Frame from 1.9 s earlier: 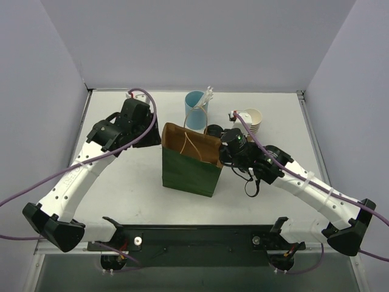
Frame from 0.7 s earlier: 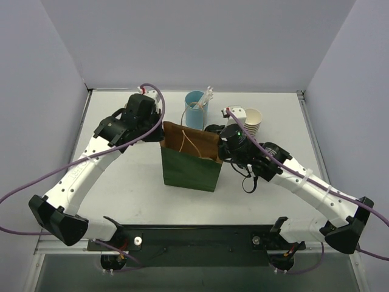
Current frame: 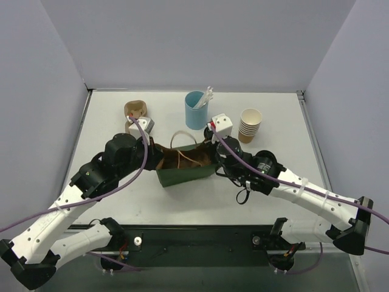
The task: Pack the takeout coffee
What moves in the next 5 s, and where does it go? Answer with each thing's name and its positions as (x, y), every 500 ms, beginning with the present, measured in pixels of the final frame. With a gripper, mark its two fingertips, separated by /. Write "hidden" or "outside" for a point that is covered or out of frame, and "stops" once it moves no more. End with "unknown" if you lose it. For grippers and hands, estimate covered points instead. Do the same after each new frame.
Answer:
green paper bag: (185, 164) (180, 160) (184, 166) (182, 168) (182, 157) (190, 150) (190, 156) (191, 157) (190, 157) (190, 157) (181, 160)
brown pulp cup carrier: (185, 167) (182, 162) (185, 168) (183, 166) (187, 160) (194, 159) hidden hidden hidden hidden (184, 170)
robot's left gripper: (163, 154)/(163, 154) (155, 167)/(167, 169) (136, 173)/(150, 174) (127, 175)/(144, 174) (124, 161)/(143, 162) (121, 151)/(142, 153) (122, 149)/(143, 151) (140, 139)/(160, 141) (150, 127)/(166, 127) (159, 129)/(168, 130) (154, 131)/(154, 131)
robot's right gripper: (208, 143)/(208, 143) (205, 144)/(205, 144) (211, 156)/(211, 156) (211, 161)/(211, 161) (212, 149)/(212, 149) (210, 145)/(210, 145) (210, 142)/(215, 142) (215, 133)/(223, 133) (224, 128)/(234, 127) (232, 125)/(241, 125) (226, 122)/(235, 122)

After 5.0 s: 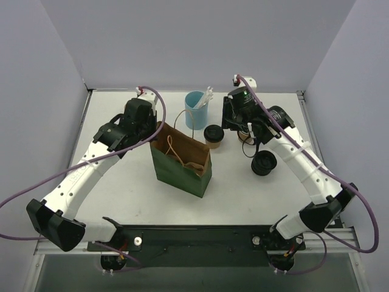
green paper bag: (181, 160) (178, 164) (174, 167) (175, 172) (175, 173) stops
brown coffee cup with black lid: (213, 136) (213, 136) (213, 136) (213, 136) (215, 136) (215, 136) (215, 136) (215, 136) (217, 136) (223, 126) (230, 111)
brown pulp cup carrier: (184, 170) (182, 173) (179, 176) (180, 180) (181, 181) stops
robot's left gripper: (153, 132)/(153, 132) (150, 141)/(150, 141) (144, 147)/(144, 147) (146, 153)/(146, 153) (146, 153)/(146, 153) (147, 153)/(147, 153) (147, 154)/(147, 154) (147, 154)/(147, 154) (147, 154)/(148, 154) (142, 152)/(149, 152) (146, 148)/(146, 148)
robot's right gripper: (225, 121)/(234, 121) (210, 130)/(225, 128) (206, 128)/(220, 125) (205, 130)/(219, 127) (206, 130)/(221, 126) (206, 129)/(223, 125) (206, 130)/(222, 127) (208, 132)/(222, 129) (209, 132)/(222, 128) (217, 121)/(232, 118) (231, 111)/(248, 105)

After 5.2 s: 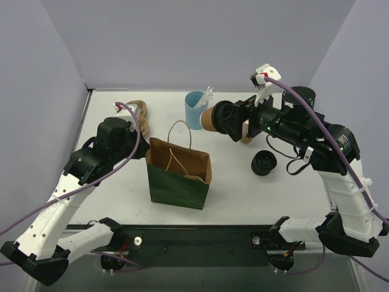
green paper bag: (178, 173) (177, 174) (175, 173) (173, 170) (171, 166) (172, 164) (182, 158) (186, 165) (187, 167) (189, 165) (191, 166)
brown coffee cup with black lid: (216, 118) (206, 123) (195, 133) (184, 147) (179, 142) (180, 150) hidden hidden hidden hidden hidden
brown pulp cup carrier: (183, 183) (183, 183) (181, 182) (176, 178) (175, 173) (177, 173) (183, 165) hidden hidden hidden hidden
robot's left gripper: (147, 146)/(148, 146) (143, 148)/(150, 148) (150, 148)/(150, 148) (153, 138)/(153, 138) (147, 140)/(147, 140) (150, 137)/(150, 137) (157, 135)/(157, 135) (166, 154)/(166, 154) (164, 151)/(164, 151) (164, 148)/(164, 148) (165, 155)/(165, 155)
robot's right gripper: (221, 122)/(237, 112) (211, 127)/(225, 116) (199, 140)/(212, 126) (186, 158)/(197, 140) (183, 154)/(195, 134) (183, 161)/(194, 142) (187, 164)/(197, 146) (192, 178)/(197, 160) (197, 178)/(198, 160) (194, 173)/(193, 156) (191, 179)/(190, 162)

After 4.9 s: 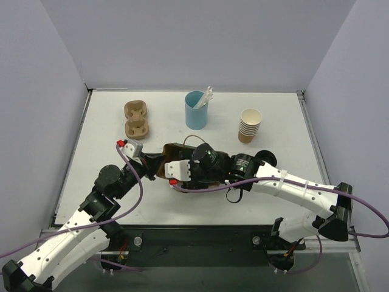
green paper bag: (191, 165) (194, 166) (193, 164) (192, 162) (191, 159) (189, 153) (189, 156) (189, 155) (188, 153) (186, 152) (185, 152)
robot's left gripper: (165, 154)/(165, 154) (170, 166)/(170, 166) (168, 161)/(168, 161) (166, 158)/(166, 158) stops
robot's right gripper: (190, 178)/(189, 160) (197, 181)/(197, 164) (200, 173)/(198, 157) (200, 170)/(197, 154) (200, 167)/(197, 151) (197, 154)/(195, 137) (196, 162)/(192, 147) (197, 162)/(194, 147) (196, 157)/(193, 142) (196, 155)/(191, 141) (198, 150)/(194, 136)

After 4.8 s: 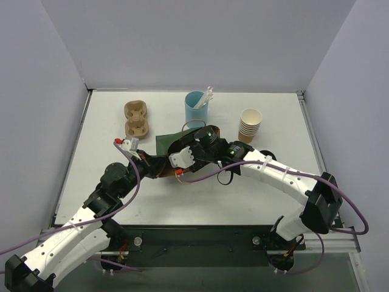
green paper bag: (186, 151) (184, 152) (182, 152) (178, 154) (177, 154) (177, 154) (177, 154) (177, 154) (176, 155) (174, 155) (172, 155)
robot's left gripper: (167, 156)/(167, 156) (167, 156)/(167, 156) (164, 156)/(164, 156) (160, 159)/(160, 159) (160, 159)/(160, 159) (159, 159)/(159, 159) (159, 159)/(159, 159) (161, 164)/(161, 164) stops
robot's right gripper: (198, 150)/(193, 135) (197, 153)/(192, 139) (194, 153)/(189, 139) (189, 157)/(186, 142) (186, 155)/(183, 141) (186, 153)/(183, 138) (186, 155)/(183, 141) (187, 157)/(185, 142) (186, 156)/(184, 141) stops

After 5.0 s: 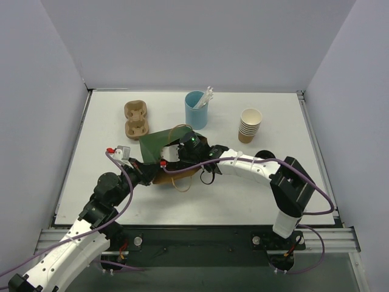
green paper bag: (172, 155) (172, 154) (171, 154) (170, 153) (171, 153) (173, 152) (175, 153) (179, 153) stops
robot's left gripper: (160, 163)/(160, 163) (160, 163)/(160, 163) (160, 162)/(160, 162) (158, 160)/(158, 160) (158, 159)/(158, 159) (159, 158)/(159, 158) (159, 157)/(159, 157) (157, 156)/(157, 156) (157, 154)/(157, 154) (157, 152)/(157, 152) (157, 151)/(157, 151)
robot's right gripper: (185, 154)/(185, 140) (185, 155)/(184, 141) (184, 156)/(185, 142) (183, 155)/(184, 141) (184, 157)/(185, 140) (186, 159)/(188, 141) (188, 160)/(191, 141) (191, 157)/(194, 142) (192, 155)/(195, 140) (192, 155)/(195, 138) (191, 154)/(193, 141)

